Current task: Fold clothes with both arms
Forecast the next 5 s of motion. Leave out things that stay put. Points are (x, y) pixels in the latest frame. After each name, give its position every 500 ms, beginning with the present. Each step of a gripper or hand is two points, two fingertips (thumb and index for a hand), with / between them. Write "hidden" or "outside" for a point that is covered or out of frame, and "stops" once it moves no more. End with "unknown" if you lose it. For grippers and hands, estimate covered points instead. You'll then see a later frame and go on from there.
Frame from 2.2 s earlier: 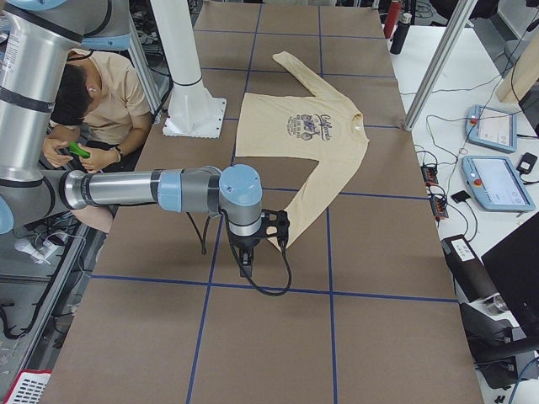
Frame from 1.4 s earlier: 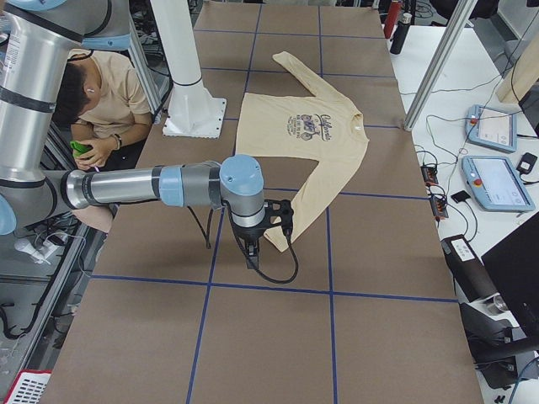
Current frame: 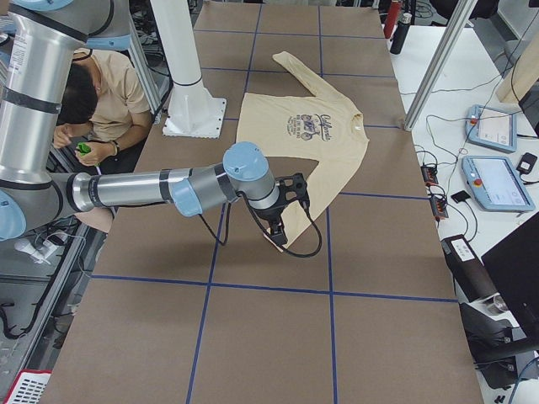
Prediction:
yellow long-sleeve shirt: (307, 139) (307, 139) (307, 139) (307, 139) (307, 139) (307, 139) (307, 138) (307, 136) (306, 132) (305, 127) (304, 125)
hand on the left: (70, 138)/(67, 146) outside outside outside outside outside outside (72, 146)/(69, 152) (79, 147)/(77, 154) (90, 150)/(88, 158) (85, 153)/(84, 160)
robot's right gripper: (283, 211)/(287, 237) (293, 219)/(294, 242) (289, 229)/(289, 247) (285, 235)/(285, 252) (284, 240)/(284, 254) (283, 245)/(283, 251) (286, 237)/(286, 238) (305, 191)/(305, 191) (337, 138)/(337, 138) (345, 94)/(345, 94) (340, 78)/(340, 78)

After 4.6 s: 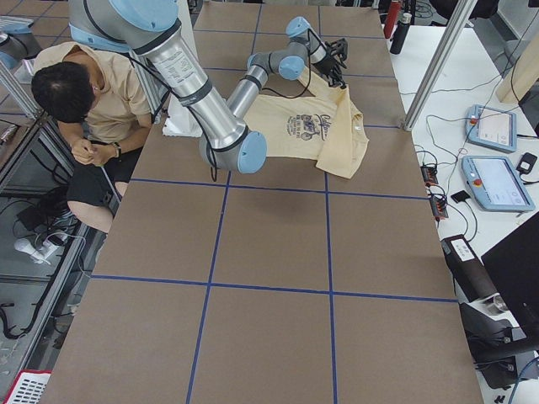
green-handled grabber tool: (106, 178) (102, 181) (98, 183) (94, 185) (98, 179) (101, 174) stops
hand on the left: (93, 151)/(91, 158) (83, 153)/(83, 161) (74, 156)/(74, 163) (65, 158)/(66, 166) (73, 150)/(72, 157) (80, 142)/(78, 149) (81, 139)/(78, 146) outside outside outside outside
hand on the right: (91, 146)/(86, 155) (84, 149)/(78, 159) (76, 152)/(71, 162) (69, 156)/(63, 166) (75, 147)/(70, 157) (81, 139)/(76, 149) stops
robot's left gripper: outside outside outside outside outside (304, 6)/(295, 13) (296, 26)/(288, 34) (287, 41)/(280, 49) (282, 53)/(276, 60) stops
robot's right gripper: (344, 88)/(344, 89) (338, 76)/(338, 76) (334, 69)/(334, 69) (337, 55)/(333, 65) (344, 65)/(339, 78) (338, 98)/(338, 114) (319, 145)/(323, 164) (297, 185)/(302, 209) stops

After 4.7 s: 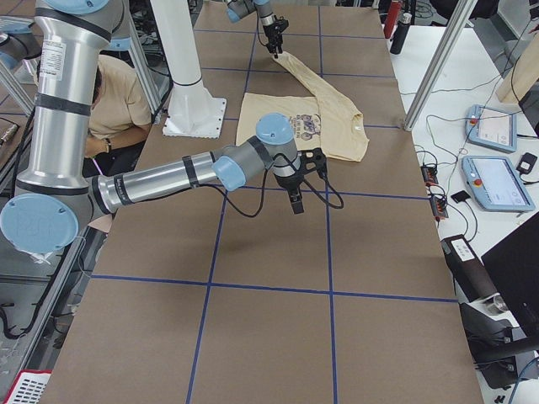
robot's left gripper: (281, 55)/(276, 60) (280, 55)/(275, 60) (278, 56)/(274, 60) (276, 57)/(274, 59) (275, 57)/(275, 57) (281, 54)/(281, 54) (311, 56)/(311, 56) (331, 64)/(331, 64) (341, 90)/(341, 91) (334, 119)/(334, 122) (331, 116)/(329, 127)

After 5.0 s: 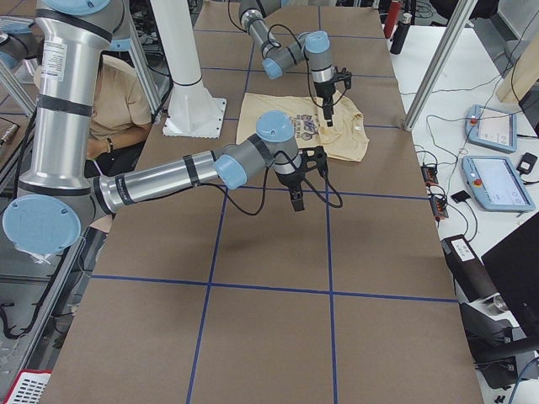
hand on the left: outside outside outside (75, 103)/(90, 102) (75, 103)/(91, 101) (75, 103)/(92, 101) (75, 102)/(93, 100) (75, 101)/(93, 99) (76, 100)/(93, 98) (76, 97)/(93, 95) (76, 91)/(93, 88)
robot's left gripper: (331, 116)/(329, 127) (314, 104)/(306, 112) (293, 72)/(286, 78) (272, 77)/(269, 84) (257, 86)/(255, 93) (255, 91)/(254, 96) (251, 93)/(250, 98) (248, 94)/(247, 98) stops
robot's right gripper: (298, 184)/(302, 208) (297, 167)/(299, 191) (285, 150)/(283, 171) (266, 143)/(263, 162) (257, 142)/(253, 160) (256, 142)/(252, 160) (256, 142)/(252, 160) (256, 143)/(253, 160) (256, 142)/(252, 160) (255, 143)/(251, 161) (251, 147)/(247, 164)

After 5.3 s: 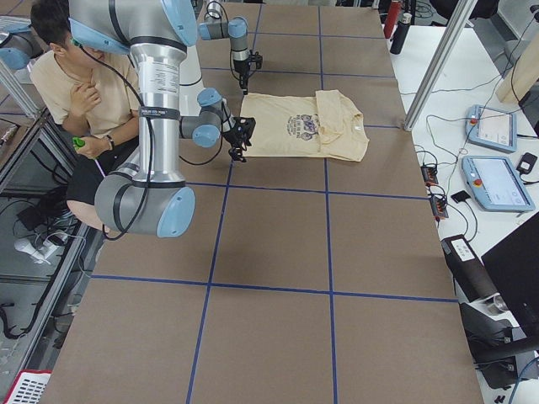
yellow long-sleeve shirt: (302, 126) (302, 126) (302, 126) (302, 126) (302, 126) (302, 125) (301, 124) (284, 118) (284, 118) (290, 121) (295, 123)
hand on the left: (76, 87)/(93, 83) (75, 93)/(92, 90) (74, 99)/(92, 96) (75, 99)/(92, 94) (75, 100)/(92, 93) (76, 100)/(92, 92) (76, 101)/(92, 94) stops
robot's left gripper: (246, 96)/(246, 96) (246, 95)/(246, 96) (245, 95)/(245, 95) (245, 95)/(245, 95) (245, 94)/(245, 94) (245, 94)/(245, 94) (238, 79)/(238, 80) (222, 55)/(222, 55) (247, 69)/(247, 69) (280, 60)/(280, 60) (300, 66)/(300, 66)
robot's right gripper: (250, 147)/(245, 162) (244, 147)/(239, 159) (241, 150)/(238, 160) (240, 150)/(237, 159) (240, 150)/(238, 157) (241, 150)/(241, 150) (237, 135)/(237, 135) (218, 110)/(218, 110) (251, 112)/(251, 112) (285, 107)/(285, 107) (309, 113)/(309, 113)

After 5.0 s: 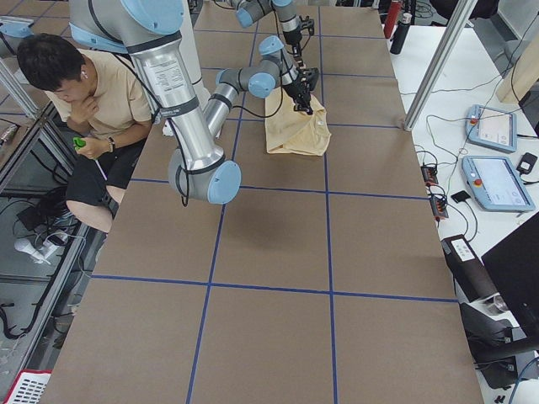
hand on the left: (76, 103)/(93, 98) (76, 109)/(86, 109) (76, 116)/(80, 120) (76, 123)/(74, 131) (85, 132)/(83, 140) (92, 140)/(91, 148) (88, 140)/(87, 148) (85, 141)/(83, 149) (83, 142)/(81, 150) stops
hand on the right: (81, 139)/(75, 149) (81, 139)/(76, 149) (82, 139)/(76, 149) (83, 139)/(77, 149) (87, 139)/(81, 150) (90, 140)/(85, 151) (87, 140)/(82, 151) (84, 140)/(79, 151) (84, 138)/(79, 148) (86, 131)/(83, 140) (89, 125)/(86, 131)
robot's left gripper: (301, 67)/(301, 67) (312, 84)/(312, 84) (314, 80)/(313, 84) (294, 69)/(291, 78) (274, 83)/(272, 91) (274, 92)/(273, 98) (274, 94)/(273, 98) (273, 95)/(272, 98) (271, 97)/(270, 98) (276, 94)/(276, 94) (306, 85)/(306, 85)
robot's right gripper: (310, 114)/(310, 114) (321, 131)/(321, 131) (328, 127)/(325, 136) (322, 128)/(319, 145) stops

